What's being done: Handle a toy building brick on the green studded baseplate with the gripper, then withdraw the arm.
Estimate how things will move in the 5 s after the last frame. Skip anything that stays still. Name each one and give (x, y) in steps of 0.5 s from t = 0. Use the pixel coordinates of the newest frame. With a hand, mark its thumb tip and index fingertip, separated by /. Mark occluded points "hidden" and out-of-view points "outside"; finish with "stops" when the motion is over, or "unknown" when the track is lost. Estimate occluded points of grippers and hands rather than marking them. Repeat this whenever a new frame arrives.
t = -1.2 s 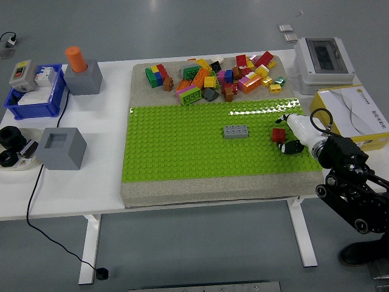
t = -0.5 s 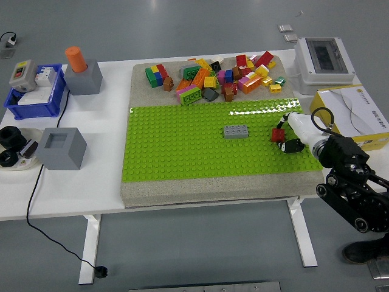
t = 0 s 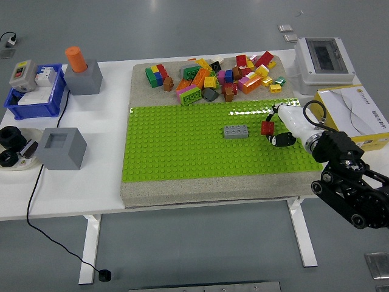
small red brick: (267, 128) (257, 130) (257, 130) (255, 131) stops
white and black robot hand: (267, 136)/(267, 120) (258, 138)/(257, 123) (257, 138)/(257, 123) (256, 139)/(256, 124) (254, 139)/(252, 122) (255, 138)/(253, 120) (253, 142)/(255, 122) (248, 146)/(253, 126) stops
human hand on the right: outside outside outside outside outside outside outside (241, 44)/(247, 57) (275, 92)/(281, 103) (286, 102)/(294, 109) outside

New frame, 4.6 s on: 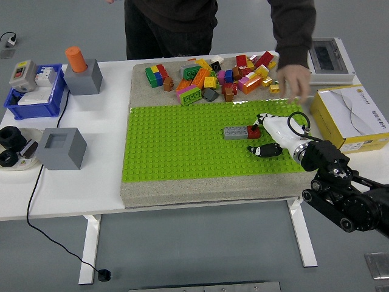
white and black robot hand: (248, 148)/(253, 129) (246, 145)/(252, 127) (257, 120)/(263, 102) (299, 118)/(295, 103) (299, 113)/(296, 96) (294, 111)/(299, 92) (294, 106)/(301, 88) (295, 109)/(303, 93) (297, 107)/(302, 87) (294, 108)/(298, 88) (298, 116)/(299, 97)

